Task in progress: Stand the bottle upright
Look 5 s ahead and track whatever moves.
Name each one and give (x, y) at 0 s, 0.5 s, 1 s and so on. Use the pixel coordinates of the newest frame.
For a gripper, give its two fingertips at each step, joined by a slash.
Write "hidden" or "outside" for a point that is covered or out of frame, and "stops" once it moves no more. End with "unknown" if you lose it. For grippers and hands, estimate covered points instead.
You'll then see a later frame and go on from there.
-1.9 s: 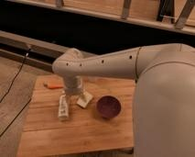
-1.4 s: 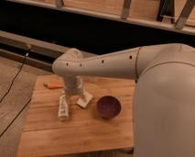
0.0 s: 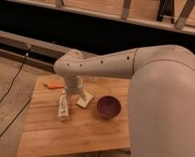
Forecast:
robot's right gripper: (68, 103)/(86, 100) (62, 105)/(79, 101) (53, 112)/(71, 106) (52, 115)/(69, 109) (55, 114)/(72, 108) (55, 111)/(72, 106) (57, 111)/(73, 106) (62, 111)/(69, 108) (66, 110)/(67, 109) (66, 110)/(67, 109) (65, 109)/(65, 108)

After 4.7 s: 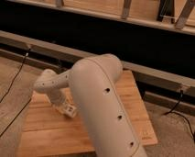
white plastic bottle: (65, 107) (64, 107) (61, 107) stops
robot's right gripper: (66, 110)/(66, 109) (65, 108)/(65, 107) (65, 108)/(65, 107) (65, 112)/(65, 104) (64, 117)/(64, 98) (63, 116)/(63, 98) (62, 116)/(63, 97) (58, 110)/(66, 91) (57, 107)/(71, 90) (55, 103)/(73, 93) (56, 100)/(76, 95)

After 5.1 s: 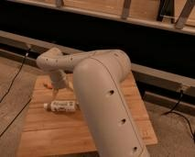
robot's right gripper: (57, 100)/(77, 95) (58, 99)/(78, 99) (58, 97)/(78, 100) (55, 98)/(74, 104) (55, 99)/(74, 106) (55, 99)/(74, 106) (55, 99)/(74, 106) (56, 99)/(74, 106) (65, 106)/(85, 107) (68, 104)/(88, 103) (65, 104)/(86, 103)

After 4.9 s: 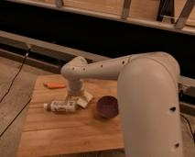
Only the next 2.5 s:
robot's right gripper: (66, 104)/(87, 102) (57, 106)/(78, 102) (50, 108)/(70, 100) (51, 111)/(69, 99) (50, 111)/(67, 98) (48, 112)/(64, 99)

